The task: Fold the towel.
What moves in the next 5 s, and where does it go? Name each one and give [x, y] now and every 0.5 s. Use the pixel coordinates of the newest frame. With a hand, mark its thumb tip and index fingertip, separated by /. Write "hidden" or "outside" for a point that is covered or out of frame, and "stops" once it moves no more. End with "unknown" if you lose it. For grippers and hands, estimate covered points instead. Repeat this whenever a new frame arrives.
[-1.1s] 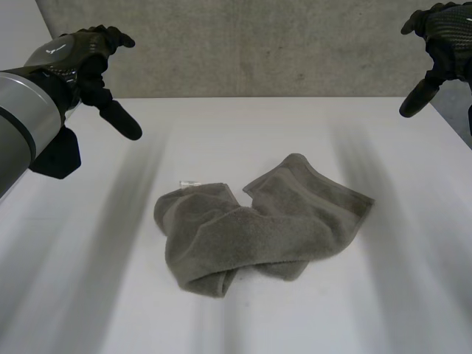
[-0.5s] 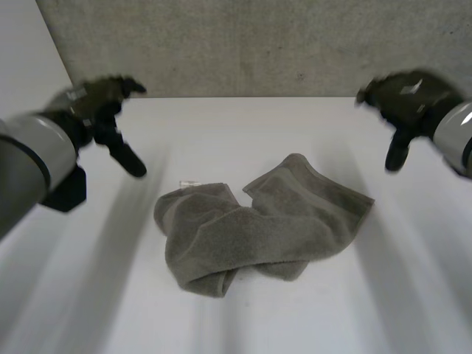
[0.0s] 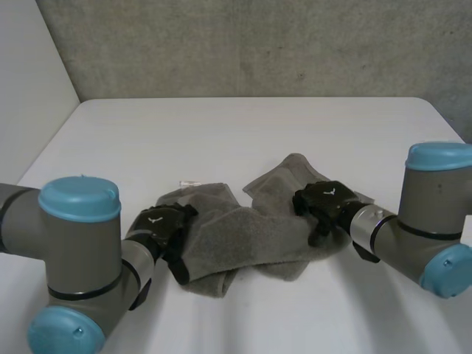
gray towel: [260, 225] [268, 188] [263, 210] [262, 219] [263, 221] [263, 221] [258, 225] [253, 229] [214, 207] [198, 191] [184, 180]
left robot hand: [184, 280]/[195, 212] [167, 184]/[176, 148] [183, 179]/[192, 131] [177, 206]/[187, 139] [170, 223]/[178, 156] [164, 235]/[168, 173] [140, 220]/[146, 180] [117, 205]/[124, 187] [99, 110]/[107, 96] [91, 62]/[100, 46] [64, 45]/[73, 29]
right robot hand: [313, 243]/[299, 212] [375, 133]/[356, 109] [330, 167]/[306, 131] [350, 201]/[325, 146] [345, 236]/[329, 174] [330, 271]/[324, 206] [353, 250]/[337, 195] [376, 228]/[349, 183] [325, 244]/[296, 176] [237, 244]/[226, 171] [258, 229]/[260, 180]

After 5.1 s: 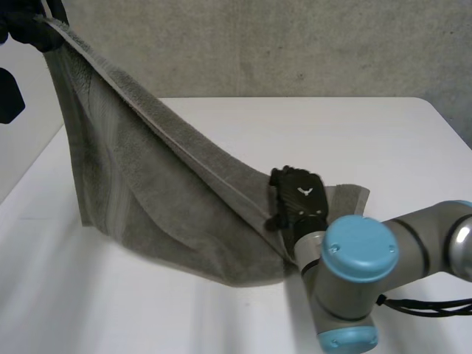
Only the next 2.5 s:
gray towel: [181, 178] [180, 181] [180, 184] [193, 170] [208, 151] [224, 133]
left robot hand: [58, 42]/[66, 27] [60, 46]/[68, 32] [62, 51]/[72, 37] [78, 72]/[86, 60] [96, 97]/[104, 87] [115, 122]/[121, 114]
right robot hand: [268, 226]/[272, 182] [305, 253]/[304, 219] [313, 248]/[309, 227] [317, 214]/[311, 198] [321, 176]/[312, 161] [324, 137]/[313, 124]

